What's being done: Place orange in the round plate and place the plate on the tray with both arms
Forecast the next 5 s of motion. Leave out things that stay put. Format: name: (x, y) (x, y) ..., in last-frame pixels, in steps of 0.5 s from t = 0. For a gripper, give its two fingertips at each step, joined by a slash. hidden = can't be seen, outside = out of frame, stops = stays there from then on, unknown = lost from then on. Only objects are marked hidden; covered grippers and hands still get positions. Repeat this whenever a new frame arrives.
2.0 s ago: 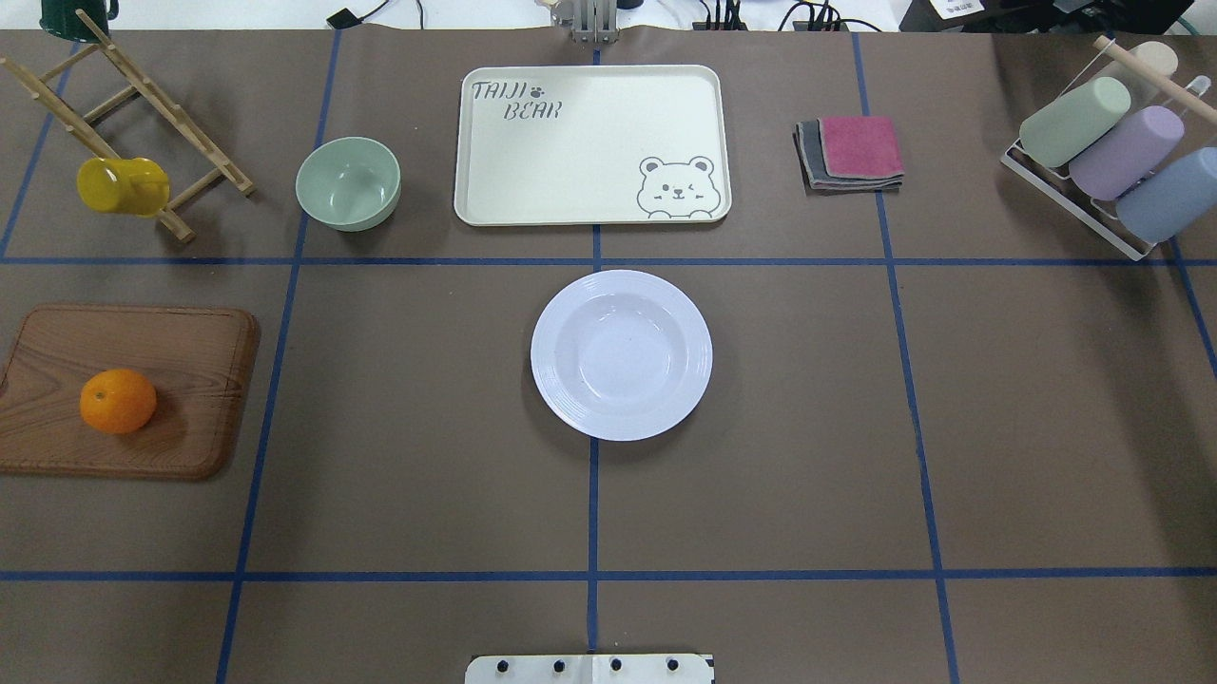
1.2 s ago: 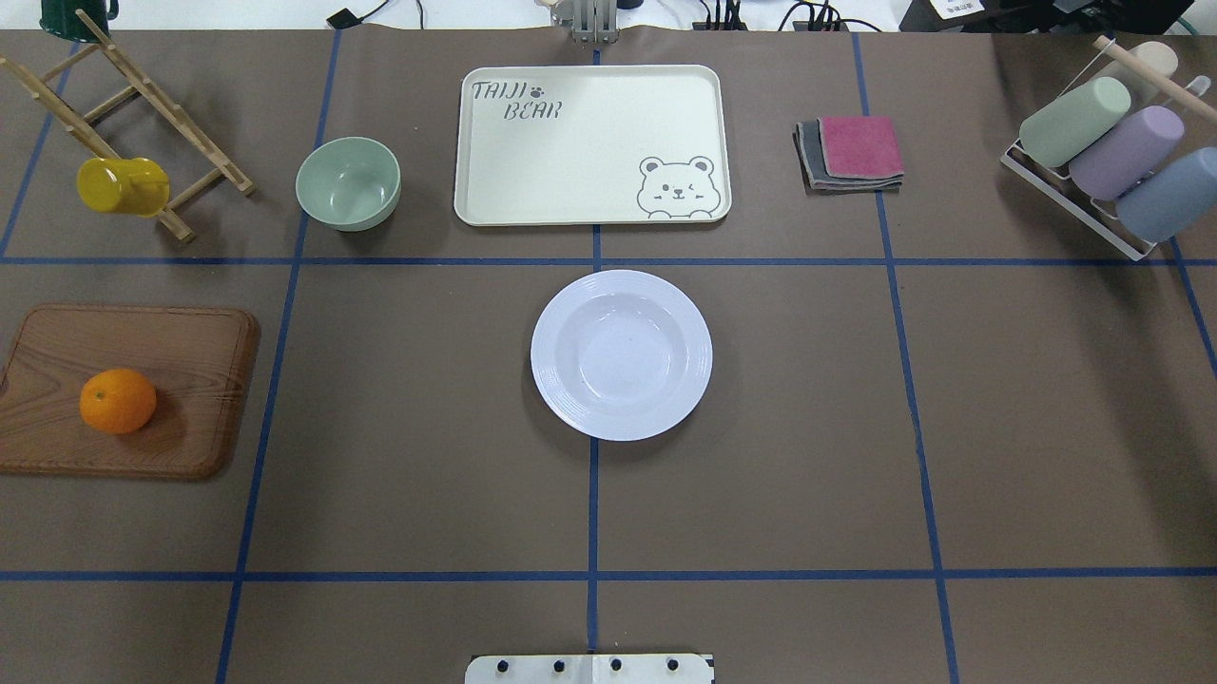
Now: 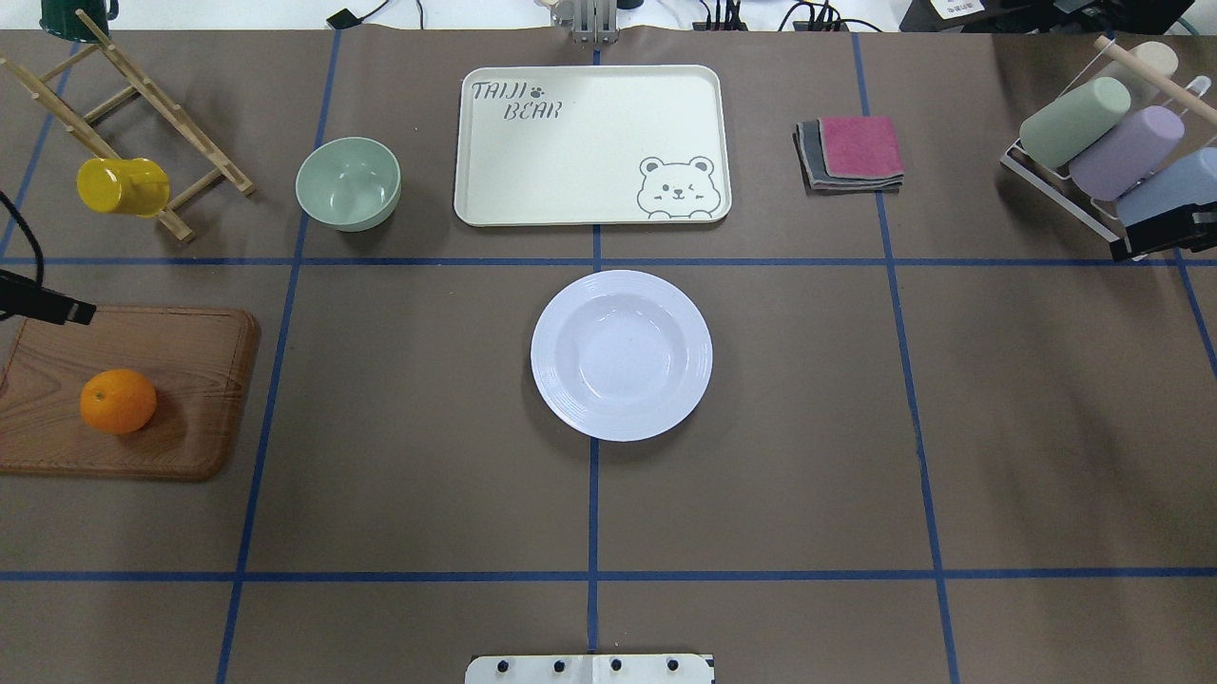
orange: (118, 401) (118, 401) (118, 401) (117, 399) (202, 376) (361, 330) (544, 334) (592, 343) (607, 350) (622, 357) (622, 357)
robot's left gripper: (28, 289)/(89, 315) (81, 334)/(142, 362) (84, 370)/(142, 399) (99, 384)/(146, 411) (144, 368)/(189, 392) (322, 305)/(376, 319) (519, 325)/(580, 331) (581, 344)/(639, 349) (590, 351)/(659, 357) (506, 280)/(577, 293) (222, 204)/(290, 232)
robot's right gripper: (1118, 253)/(1190, 243) (1112, 255)/(1185, 246) (1113, 257)/(1186, 248) (1113, 257)/(1186, 248) (1112, 258)/(1185, 248) (1093, 243)/(1168, 246) (1037, 227)/(1109, 244) (980, 235)/(1048, 256) (961, 238)/(1027, 261) (906, 239)/(963, 276) (826, 282)/(874, 334)

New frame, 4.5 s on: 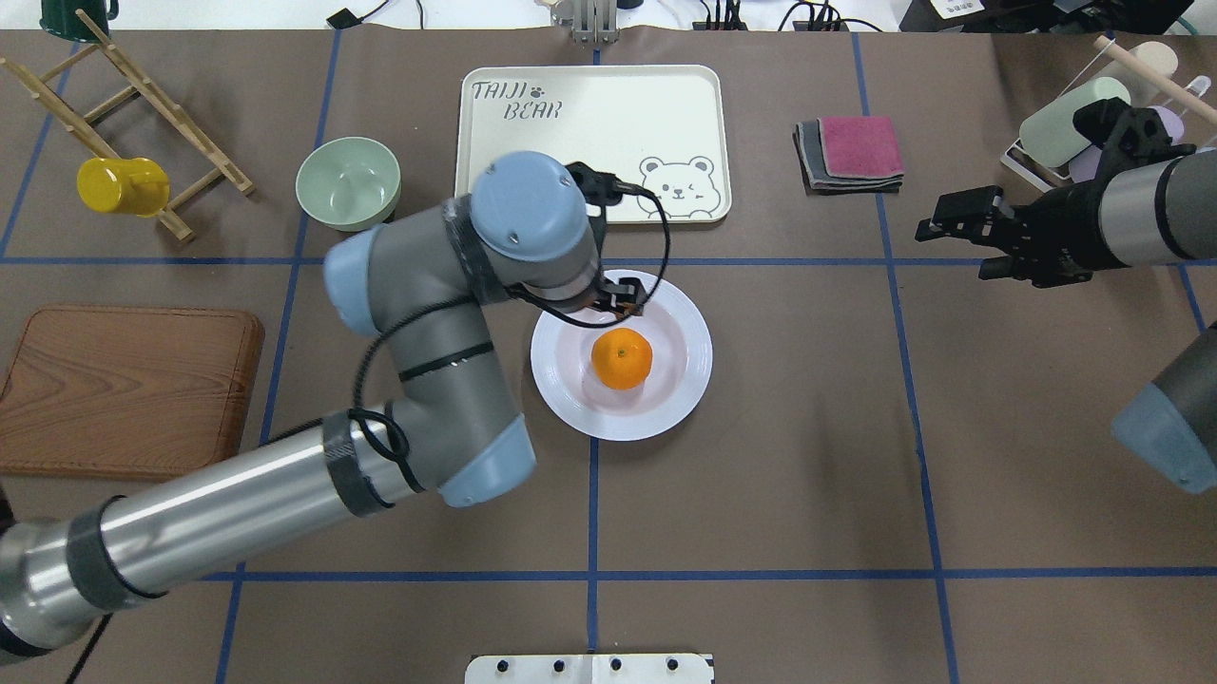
orange: (622, 357) (622, 357) (622, 357) (622, 357) (622, 357) (619, 350) (609, 331) (595, 291) (590, 251) (590, 192) (599, 105)
white round plate: (622, 355) (622, 355) (622, 355) (622, 355) (622, 355) (618, 349) (608, 331) (608, 303) (607, 269) (605, 208) (605, 119)
robot's left gripper: (502, 278)/(573, 291) (216, 203)/(284, 231) outside outside outside outside stops
robot's right gripper: (905, 239)/(962, 277) (824, 283)/(872, 335) (756, 327)/(794, 384) (702, 358)/(737, 412) (681, 367)/(715, 417) (669, 375)/(687, 403) (672, 368)/(676, 376) (671, 324)/(672, 326) (672, 295)/(673, 298) (657, 213)/(657, 216) (638, 143)/(638, 146)

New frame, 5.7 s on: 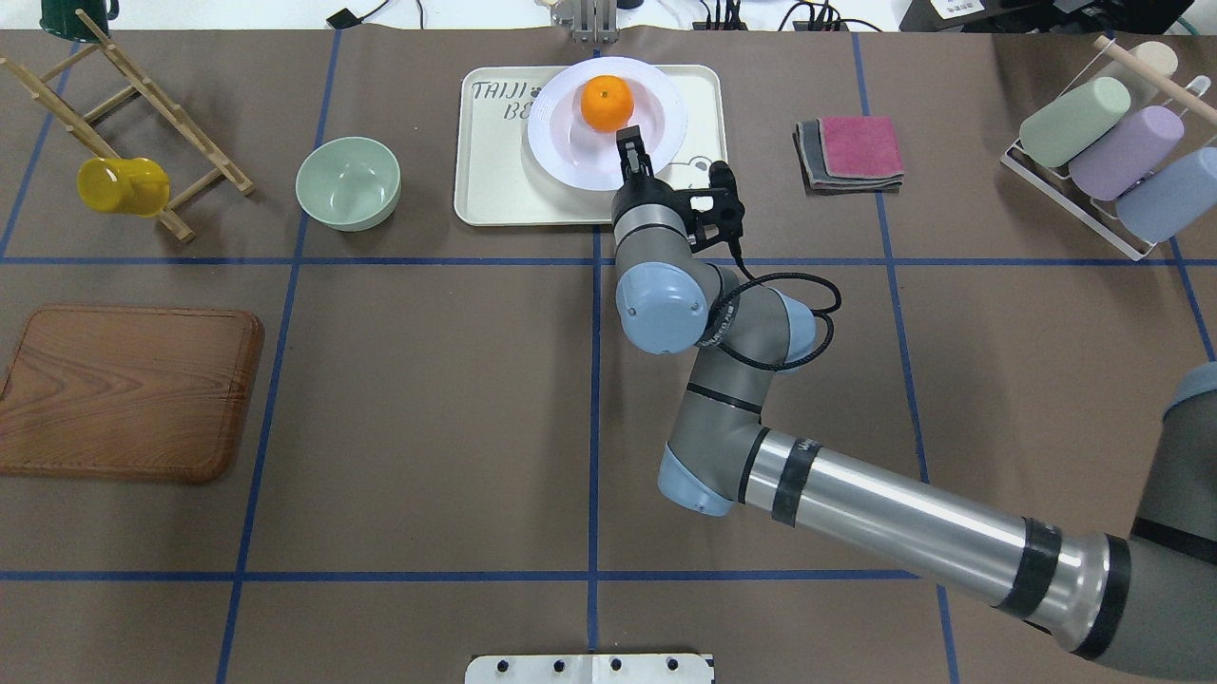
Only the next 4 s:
robot's right gripper: (636, 148)/(655, 196) (718, 149)/(774, 193) (966, 136)/(1043, 149) outside outside outside outside stops

